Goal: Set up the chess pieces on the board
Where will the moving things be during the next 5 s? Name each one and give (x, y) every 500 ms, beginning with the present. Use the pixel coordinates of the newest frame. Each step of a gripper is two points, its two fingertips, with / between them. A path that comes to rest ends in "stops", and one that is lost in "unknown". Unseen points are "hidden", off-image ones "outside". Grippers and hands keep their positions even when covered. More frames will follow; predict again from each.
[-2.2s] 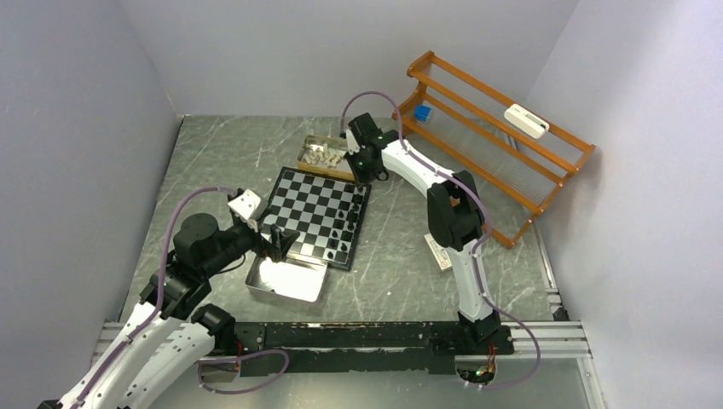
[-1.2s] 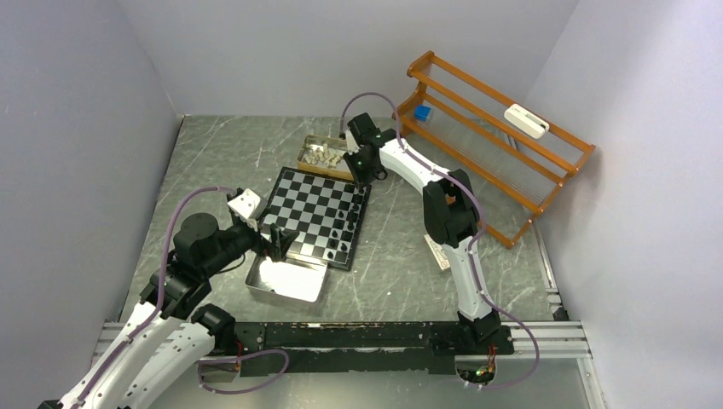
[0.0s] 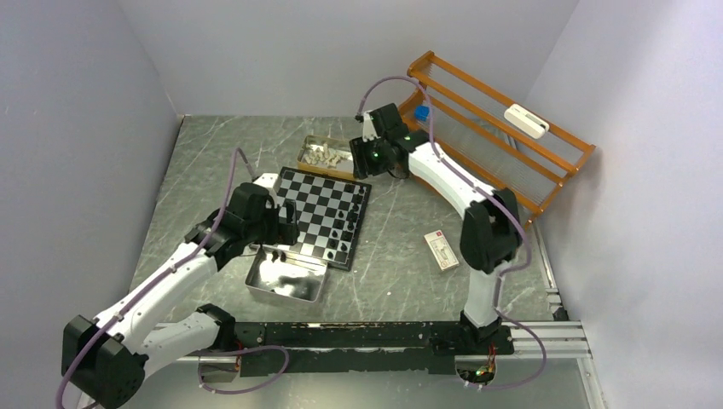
robot's left gripper: (267, 228)/(298, 231) (273, 248)/(292, 246) (274, 248)/(284, 246) (275, 255)/(282, 253) (277, 254)/(284, 253) stops
robot's right gripper: (355, 176)/(369, 171) (360, 186)/(376, 178) (359, 190)/(374, 181) stops

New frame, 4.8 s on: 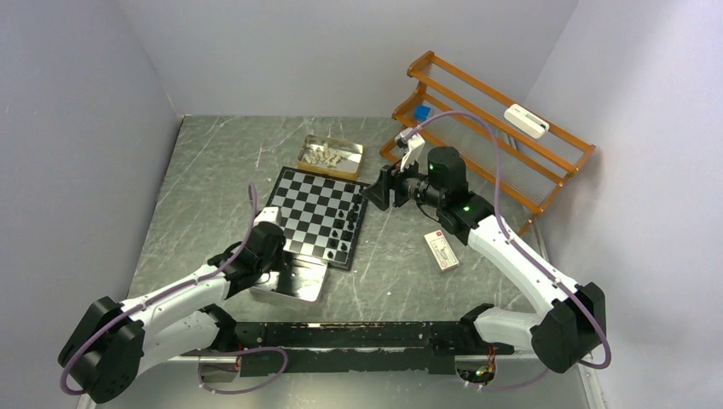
robot's left gripper: (282, 256)/(285, 256) (281, 254)/(283, 254) (290, 226)/(292, 226) (322, 192)/(324, 193) (349, 192)/(351, 193) (350, 197)/(352, 197) (349, 196)/(351, 197) stops
robot's right gripper: (362, 192)/(378, 181) (362, 198)/(382, 185) (365, 209)/(386, 196) (373, 212)/(397, 199) (383, 211)/(410, 198) (386, 211)/(413, 198) stops

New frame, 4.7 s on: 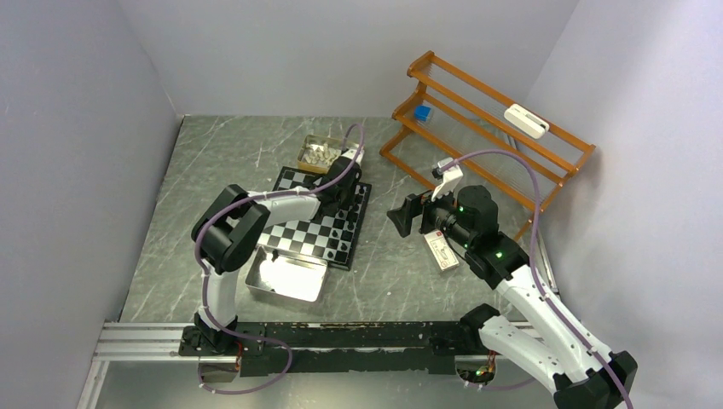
robot's left gripper: (347, 192)/(352, 193) (343, 188)/(355, 192) (324, 181)/(340, 184) (273, 237)/(292, 232) (268, 255)/(277, 244) (260, 261)/(276, 234) (267, 250)/(277, 235) (267, 259)/(271, 250) (265, 260)/(270, 251) (270, 245)/(283, 242) (273, 221)/(281, 225)

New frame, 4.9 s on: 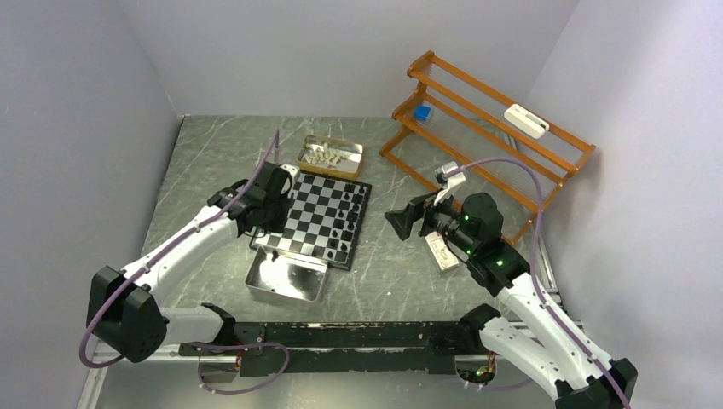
black chess pawn: (275, 256) (275, 256) (275, 256) hidden hidden hidden hidden hidden hidden hidden (310, 245)
robot's left gripper: (276, 223)/(283, 225) (270, 220)/(281, 225) (233, 151)/(261, 144) (222, 119)/(252, 109) (219, 141)/(250, 130) (215, 143)/(245, 131) (211, 144)/(241, 132) (208, 146)/(237, 133) (210, 151)/(239, 139) (240, 173)/(263, 169) (279, 210)/(294, 211)
robot's right gripper: (386, 213)/(413, 198) (383, 212)/(409, 200) (329, 223)/(351, 217) (272, 256)/(283, 255) (262, 257)/(271, 258) (268, 257)/(277, 258) (269, 258)/(278, 259) (269, 257)/(275, 258) (274, 258)/(276, 258) (275, 242)/(277, 241) (306, 248)/(307, 247)

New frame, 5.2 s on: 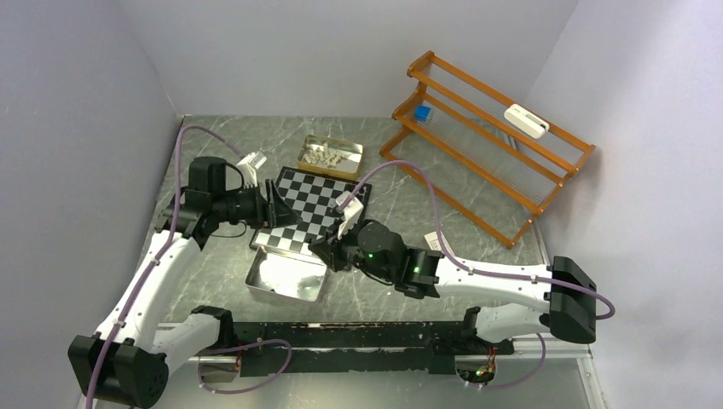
black chess pawn: (310, 245) (312, 246) (312, 246) (310, 247) (309, 249) (314, 247) (319, 235) (317, 226) (322, 220) (331, 211) hidden
robot's left gripper: (289, 219)/(302, 220) (301, 232)/(310, 233) (304, 243)/(312, 243) (308, 244)/(313, 243) (309, 244)/(311, 244) (313, 244)/(314, 242) (317, 225)/(317, 223) (316, 222)/(316, 219) (315, 223)/(314, 218) (300, 204)/(313, 195) (256, 213)/(285, 213)
robot's right gripper: (310, 244)/(311, 243) (313, 245)/(314, 244) (314, 245)/(315, 243) (311, 247)/(312, 246) (309, 249)/(312, 246) (323, 247)/(333, 240) (319, 232)/(326, 227) (318, 223)/(321, 221) (318, 221)/(319, 220) (344, 196)/(345, 195) (335, 174)/(337, 173)

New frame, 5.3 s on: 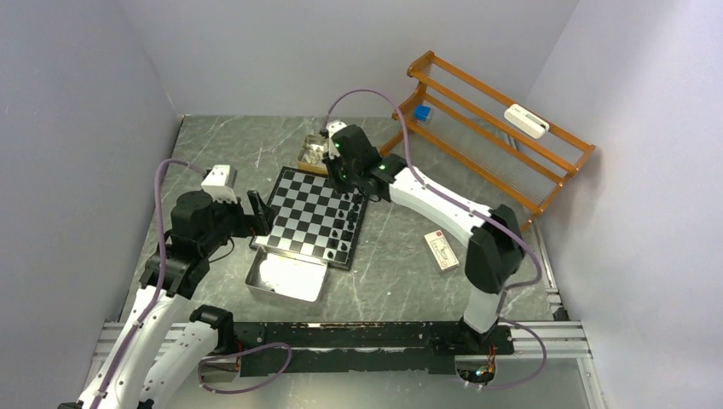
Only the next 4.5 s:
robot's left gripper: (243, 208)/(275, 210) (240, 208)/(273, 210) (240, 207)/(272, 209) (239, 208)/(272, 209) (239, 208)/(272, 209) (239, 208)/(272, 209) (238, 208)/(271, 209) (240, 219)/(272, 213) (245, 250)/(274, 232) (228, 255)/(254, 231)
robot's right gripper: (331, 184)/(333, 183) (336, 197)/(338, 196) (341, 200)/(343, 199) (343, 200)/(344, 199) (343, 204)/(345, 203) (342, 205)/(345, 203) (340, 203)/(347, 199) (332, 188)/(343, 182) (318, 234)/(322, 222) (302, 275)/(296, 255)

